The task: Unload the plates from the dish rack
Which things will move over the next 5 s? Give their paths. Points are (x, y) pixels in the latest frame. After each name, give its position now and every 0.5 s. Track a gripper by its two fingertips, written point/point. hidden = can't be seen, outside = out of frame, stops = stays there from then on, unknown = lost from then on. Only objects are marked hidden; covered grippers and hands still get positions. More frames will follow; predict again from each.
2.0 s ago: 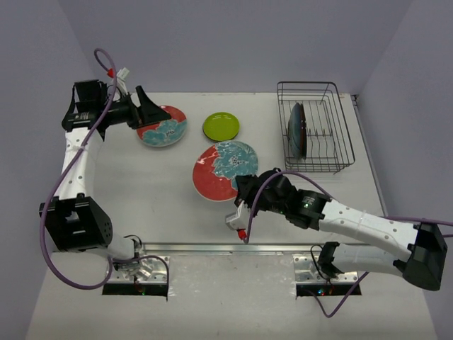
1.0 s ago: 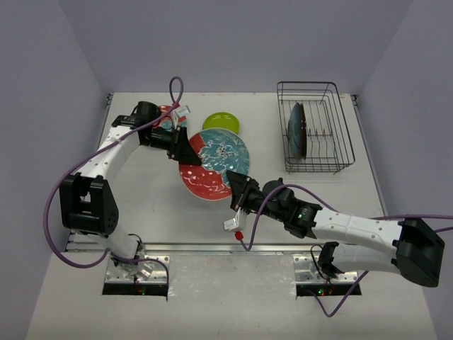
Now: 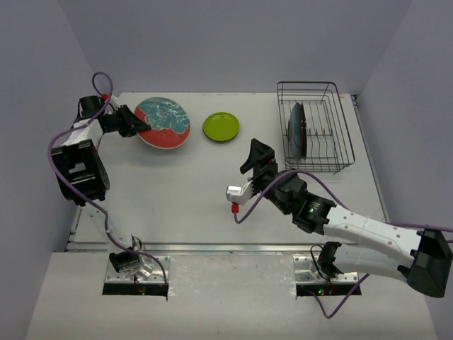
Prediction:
robot's left gripper: (150, 128)/(151, 127) (152, 124)/(153, 123) (151, 125)/(152, 124) (138, 132)/(147, 126) (134, 112)/(152, 112) (141, 108)/(162, 112) (145, 115)/(164, 119) (146, 117)/(166, 121) stops
robot's right gripper: (255, 160)/(253, 141) (271, 160)/(274, 138) (272, 163)/(276, 139) (272, 145)/(287, 121) (296, 122)/(322, 107) (314, 136)/(326, 135) (309, 129)/(319, 128) (309, 130)/(319, 129) (307, 131)/(316, 130) stops

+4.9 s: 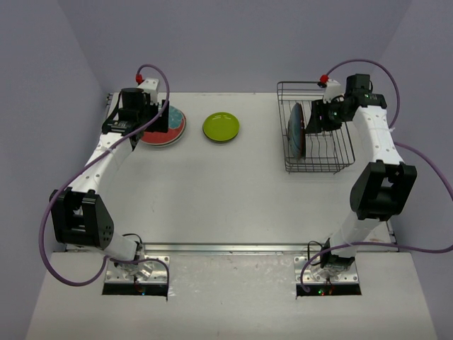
dark teal plate: (302, 131) (302, 131) (302, 131) (302, 127) (306, 126) (304, 104) (247, 141) (215, 163) (214, 166) (213, 164) (209, 164)
robot's left gripper: (146, 118)/(166, 122) (146, 118)/(166, 122) (146, 118)/(166, 122) (147, 120)/(167, 124) (148, 120)/(172, 125) (155, 115)/(179, 120) (167, 104)/(187, 110) (189, 135)/(198, 141) (194, 154)/(200, 158) (187, 143)/(196, 150) (198, 156)/(199, 157)
robot's right gripper: (305, 132)/(314, 130) (303, 133)/(312, 131) (304, 137)/(310, 136) (298, 125)/(302, 125) (302, 126)/(302, 126) (313, 102)/(313, 102) (264, 144)/(264, 143) (238, 183)/(238, 183) (231, 177)/(231, 176) (233, 176)/(233, 176) (229, 177)/(229, 177)

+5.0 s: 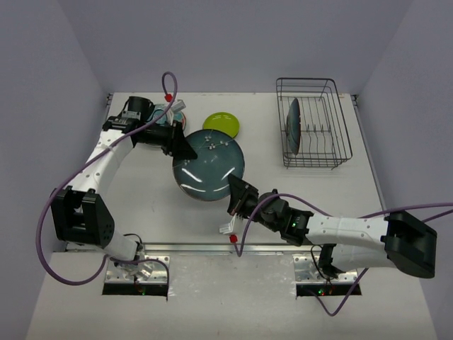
dark teal plate: (209, 164) (179, 140) (164, 118) (160, 119) (158, 124) stops
dark teal plate: (294, 126) (294, 126) (294, 126) (294, 126) (294, 126) (294, 126) (294, 126) (295, 130) (310, 105) (261, 138) (234, 166)
black wire dish rack: (313, 123) (313, 123) (313, 123) (313, 123) (313, 123) (313, 123) (313, 123) (310, 127) (315, 131) stops
robot's left gripper: (198, 155)/(198, 156) (161, 130)/(162, 130) (148, 116)/(149, 116) (145, 120)/(145, 119) (126, 124)/(140, 116) (121, 101)/(147, 104) (128, 116)/(154, 119) (138, 122)/(163, 126) (155, 123)/(177, 128) (171, 115)/(187, 119) (191, 141)/(200, 143)
robot's right gripper: (229, 177)/(228, 176) (240, 160)/(238, 145) (254, 149)/(260, 126) (265, 144)/(278, 120) (283, 127)/(310, 113) (285, 134)/(309, 130) (283, 133)/(301, 130) (290, 134)/(291, 134) (310, 109)/(311, 109) (272, 144)/(273, 143) (252, 180)/(252, 180)

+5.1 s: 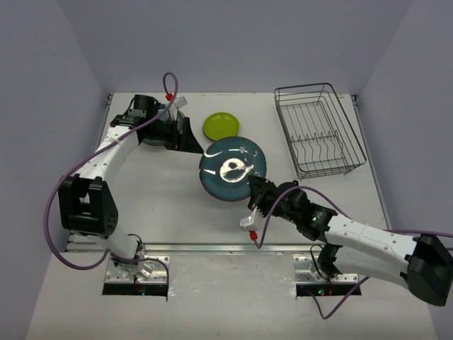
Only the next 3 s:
dark teal plate: (232, 169) (225, 166) (200, 149) (165, 123) (153, 116) (156, 121) (157, 123)
robot's left gripper: (194, 149)/(203, 151) (208, 163)/(208, 163) (182, 149)/(182, 149) (136, 116)/(136, 116) (142, 122)/(142, 122) (137, 130)/(149, 123) (140, 119)/(165, 124)
robot's right gripper: (249, 178)/(248, 177) (242, 176)/(241, 176) (248, 164)/(246, 155) (260, 151)/(268, 128) (273, 160)/(287, 136) (282, 141)/(306, 127) (280, 155)/(303, 147)

